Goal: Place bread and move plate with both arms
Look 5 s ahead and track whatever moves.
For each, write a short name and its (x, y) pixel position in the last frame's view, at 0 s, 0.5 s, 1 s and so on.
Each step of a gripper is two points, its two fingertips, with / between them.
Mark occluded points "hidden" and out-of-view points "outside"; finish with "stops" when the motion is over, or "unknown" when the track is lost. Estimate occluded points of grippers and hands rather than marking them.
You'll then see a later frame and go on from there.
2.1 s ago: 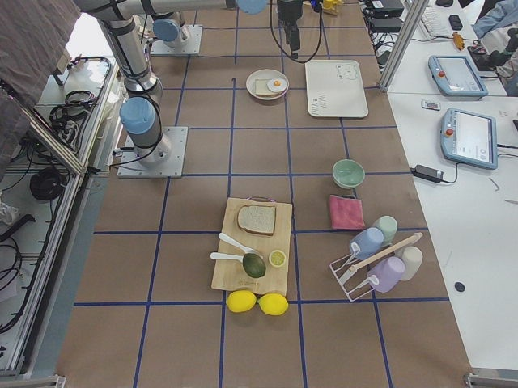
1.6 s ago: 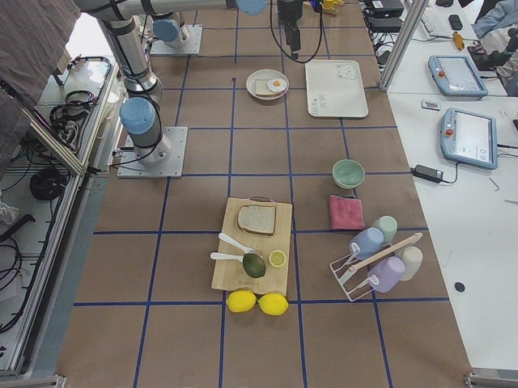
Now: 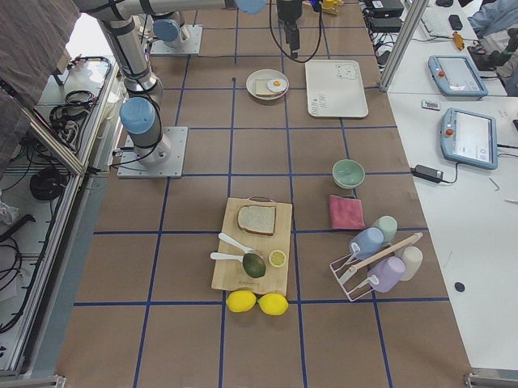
bread slice with brown crust: (257, 219) (257, 219) (257, 219) (257, 219) (257, 219) (257, 219) (257, 219) (257, 219) (257, 219) (258, 218) (261, 200)
robot's right gripper: (290, 44)/(294, 58) (289, 42)/(293, 57) (288, 42)/(291, 57) (289, 63)/(289, 78) (286, 126)/(283, 144) (272, 182)/(269, 199) (263, 200)/(260, 210) (260, 202)/(258, 211) (258, 205)/(257, 211) (258, 208)/(258, 208) (260, 197)/(260, 197)

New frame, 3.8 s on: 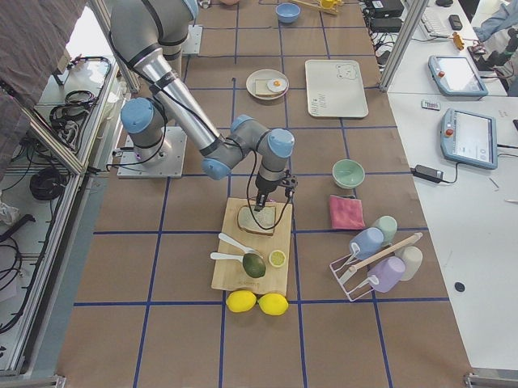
bread slice with brown crust: (257, 219) (257, 218) (258, 217) (267, 167) (276, 117) (275, 93) (270, 78) (270, 80) stops
robot's right gripper: (259, 204)/(257, 212) (258, 208)/(257, 208) (259, 204)/(259, 205) (268, 167)/(268, 168) (279, 104)/(279, 105) (269, 69)/(269, 69) (270, 66)/(270, 67) (272, 70)/(272, 71) (268, 71)/(268, 71) stops

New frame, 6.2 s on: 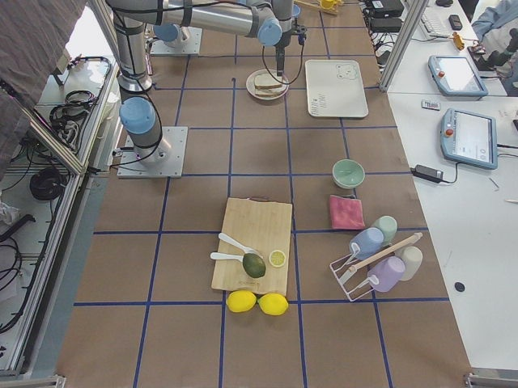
bread slice with brown crust: (268, 81) (268, 81) (268, 81) (268, 81) (268, 81) (268, 80) (270, 79) (276, 76) (287, 73) (306, 73) (324, 72)
round cream plate: (267, 85) (267, 85) (267, 85) (267, 85) (267, 85) (267, 85) (269, 84) (275, 81) (285, 78) (304, 77) (322, 76)
robot's left gripper: outside/(269, 2) (269, 9)/(270, 17) (268, 37)/(269, 45) (267, 55)/(267, 61) (267, 67)/(267, 71) (266, 72)/(266, 75) (269, 72)/(269, 73) (274, 68)/(274, 69) (283, 61)/(283, 62) (305, 56)/(306, 56) (319, 65)/(319, 65)
robot's right gripper: (279, 63)/(279, 76) (274, 58)/(275, 72) (278, 49)/(280, 64) (281, 51)/(283, 67) (282, 53)/(284, 69) (282, 55)/(284, 70) stops

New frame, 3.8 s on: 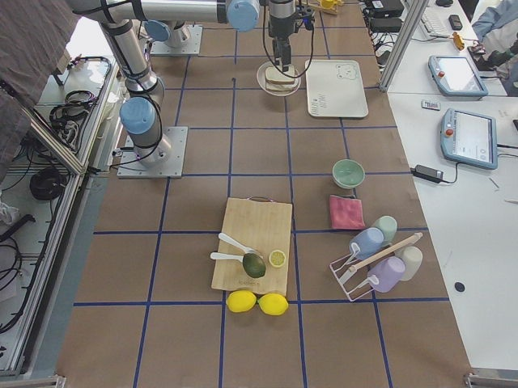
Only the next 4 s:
bread slice with brown crust: (280, 74) (299, 73) (319, 72) (326, 76) (330, 81) stops
round cream plate: (278, 78) (298, 77) (317, 76) (325, 80) (329, 85) stops
robot's left gripper: (277, 65)/(277, 65) (299, 55)/(299, 55) (315, 61)/(315, 61) (325, 70)/(325, 70) (326, 69)/(328, 72) (319, 52)/(324, 59) (302, 20)/(304, 29) outside/(279, 5) outside/(267, 1)

